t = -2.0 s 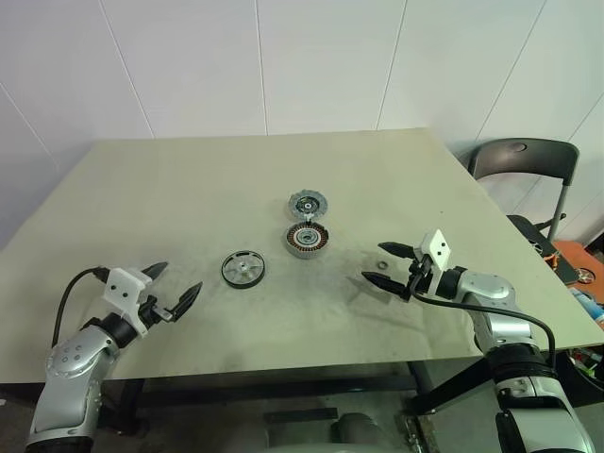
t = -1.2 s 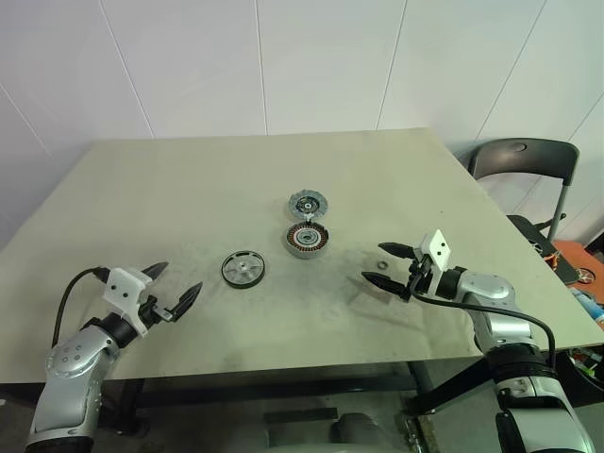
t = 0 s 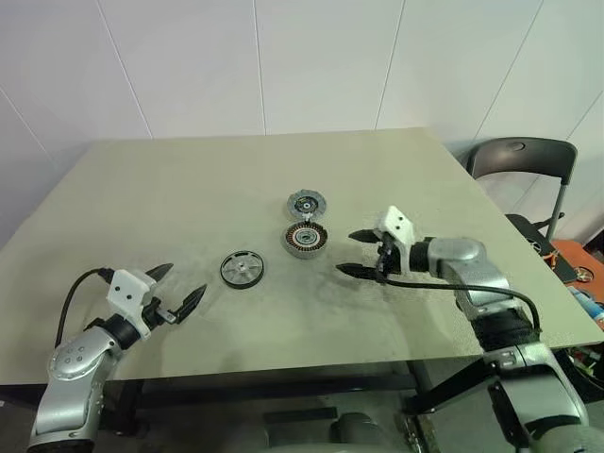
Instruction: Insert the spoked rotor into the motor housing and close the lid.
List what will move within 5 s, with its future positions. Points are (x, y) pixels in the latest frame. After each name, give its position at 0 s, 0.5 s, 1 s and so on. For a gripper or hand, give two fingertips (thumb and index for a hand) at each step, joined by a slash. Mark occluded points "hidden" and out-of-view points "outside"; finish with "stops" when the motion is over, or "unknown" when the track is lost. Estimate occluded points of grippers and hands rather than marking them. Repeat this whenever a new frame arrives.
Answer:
motor housing with copper coils: (307, 240) (307, 240) (307, 240) (298, 241) (295, 242) (298, 241) (301, 264) (296, 281) (296, 284) stops
grey motor lid with circuit board: (307, 205) (307, 205) (306, 204) (297, 204) (296, 207) (301, 204) (298, 230) (293, 243) (294, 243) stops
spoked rotor: (243, 269) (243, 269) (241, 270) (233, 272) (230, 272) (230, 272) (230, 272) (230, 272) (230, 272) (236, 270) (235, 271)
right gripper: (347, 236)/(335, 266) (324, 231)/(320, 267) (295, 236)/(300, 264) (291, 243)/(296, 269) (293, 244)/(297, 259) (297, 245)/(300, 259) (304, 264)/(306, 279) (302, 282)/(301, 297) (298, 277)/(302, 306) (312, 252)/(314, 286) (372, 232)/(356, 260)
human hand: outside outside outside outside (531, 213)/(526, 215) (534, 215)/(527, 216) (548, 226)/(540, 223) (546, 226)/(538, 222) (545, 226)/(536, 223) (552, 233)/(544, 230) (546, 233)/(538, 229)

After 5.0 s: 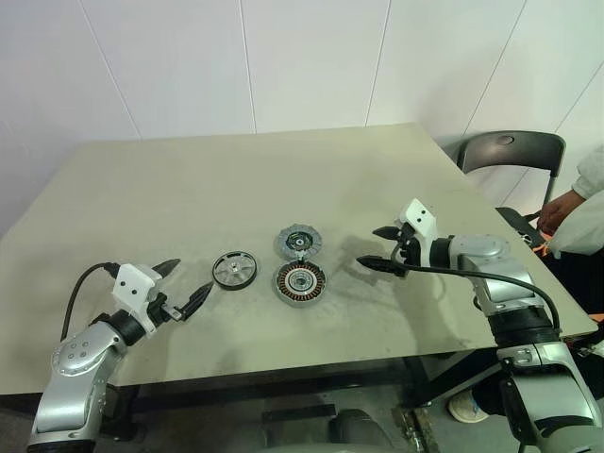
small metal bearing ring: (375, 262) (375, 263) (376, 263) (371, 264) (347, 266) (304, 269) (301, 277) stops
left gripper: (181, 260)/(214, 281) (192, 277)/(222, 298) (193, 276)/(223, 298) stops
right gripper: (372, 232)/(356, 260) (377, 247)/(360, 271) (377, 252)/(361, 272) (370, 260)/(365, 267) (346, 262)/(343, 270) (302, 264)/(300, 273) (299, 272)/(296, 280) (297, 274)/(295, 281) (298, 275)/(295, 282) (297, 273)/(294, 284) (293, 263)/(288, 294)
human hand: (546, 233)/(538, 229) (545, 235)/(537, 231) (545, 236)/(536, 232) (544, 236)/(536, 232) (542, 236)/(534, 233) (532, 232)/(523, 229) (503, 222)/(493, 215) (493, 212)/(485, 206) stops

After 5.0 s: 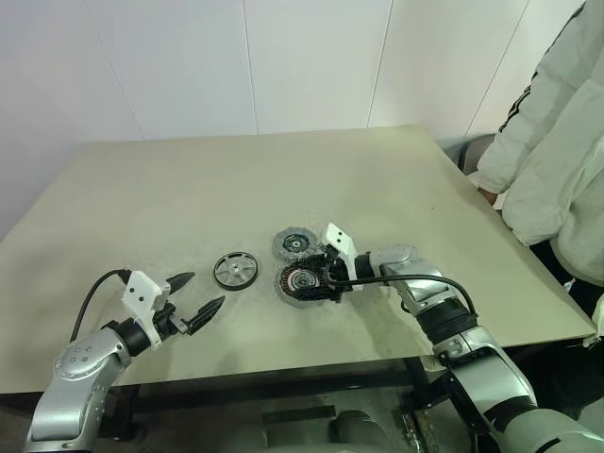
left gripper: (195, 273)/(226, 295) (196, 272)/(226, 294) (196, 272)/(226, 294) (196, 272)/(226, 294) (196, 272)/(226, 294) (196, 272)/(226, 294) (196, 271)/(226, 294) (196, 271)/(226, 294) (196, 271)/(226, 294) (196, 271)/(226, 294) (186, 272)/(219, 283)
right gripper: (293, 263)/(288, 294) (299, 265)/(298, 281) (296, 282)/(295, 288) (298, 280)/(297, 286) (299, 278)/(298, 284) (299, 276)/(298, 281) (295, 273)/(294, 278) (291, 270)/(290, 274) (299, 267)/(299, 272) (300, 269)/(300, 274) (326, 256)/(326, 260)

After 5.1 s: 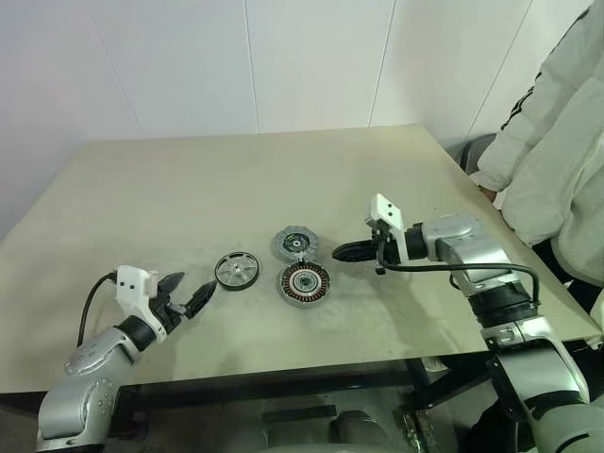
small metal bearing ring: (305, 280) (305, 280) (309, 280) (314, 280) hidden hidden hidden hidden hidden (398, 273) (398, 273)
left gripper: (184, 273)/(217, 280) (225, 289)/(231, 277) (229, 294)/(234, 268) (238, 287)/(240, 262) (241, 281)/(242, 260) (239, 277)/(240, 267) (233, 281)/(233, 272) (220, 277)/(231, 276) (206, 273)/(229, 280) (197, 266)/(227, 283) (203, 259)/(230, 288)
right gripper: (332, 252)/(332, 257) (356, 262)/(356, 267) (360, 268)/(360, 273) (362, 272)/(362, 277) (363, 276)/(364, 280) (364, 276)/(365, 281) (366, 277)/(366, 282) (381, 262)/(376, 276) (395, 247)/(386, 270) (407, 242)/(391, 269) (408, 253)/(389, 278)
human hand: outside (447, 180)/(435, 182) (330, 263)/(315, 269) (350, 274)/(337, 276) (400, 261)/(389, 260) (414, 236)/(403, 233) (441, 201)/(419, 193) stops

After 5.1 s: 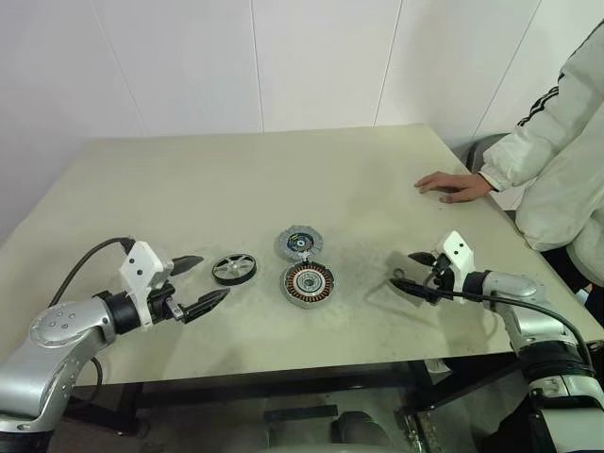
small metal bearing ring: (398, 273) (398, 274) (397, 275) (379, 271) (336, 266) (311, 271) (309, 275) (307, 279) stops
left gripper: (204, 258)/(230, 289) (207, 262)/(232, 293) (207, 263)/(232, 294) (207, 268)/(233, 299) (211, 271)/(235, 304) (215, 274)/(238, 309) stops
right gripper: (408, 255)/(389, 280) (402, 263)/(388, 281) (397, 268)/(390, 279) (378, 266)/(375, 276) (334, 260)/(333, 272) (310, 265)/(308, 276) (307, 269)/(305, 278) (305, 274)/(302, 281) stops
human hand: (441, 200)/(419, 192) (465, 205)/(448, 197) (496, 210)/(485, 204) (507, 211)/(497, 204) stops

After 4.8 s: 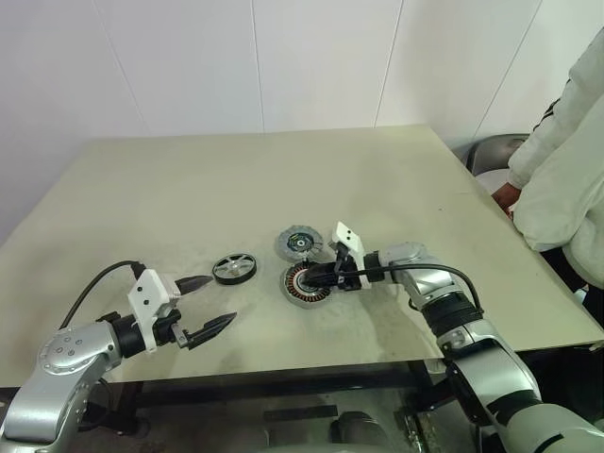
left gripper: (213, 277)/(237, 312) (214, 278)/(237, 313) (214, 278)/(238, 313) (215, 277)/(238, 312) (216, 277)/(241, 312) (216, 277)/(241, 312) (216, 277)/(241, 312) (216, 277)/(241, 311) (206, 268)/(235, 284) (225, 284)/(229, 273) (228, 288)/(232, 262)
right gripper: (306, 275)/(303, 282) (306, 275)/(303, 282) (305, 267)/(302, 281) (306, 247)/(300, 273) (311, 266)/(310, 272) (308, 270)/(307, 274) (309, 263)/(309, 268) (309, 277)/(309, 281) (325, 262)/(325, 265) (347, 256)/(348, 260) (353, 261)/(354, 265)
human hand: (508, 213)/(496, 205) (508, 213)/(496, 205) (508, 213)/(496, 205) (508, 213)/(496, 205) (509, 215)/(498, 206) (523, 225)/(513, 218) (547, 247)/(538, 240) (570, 277)/(560, 267) outside outside outside

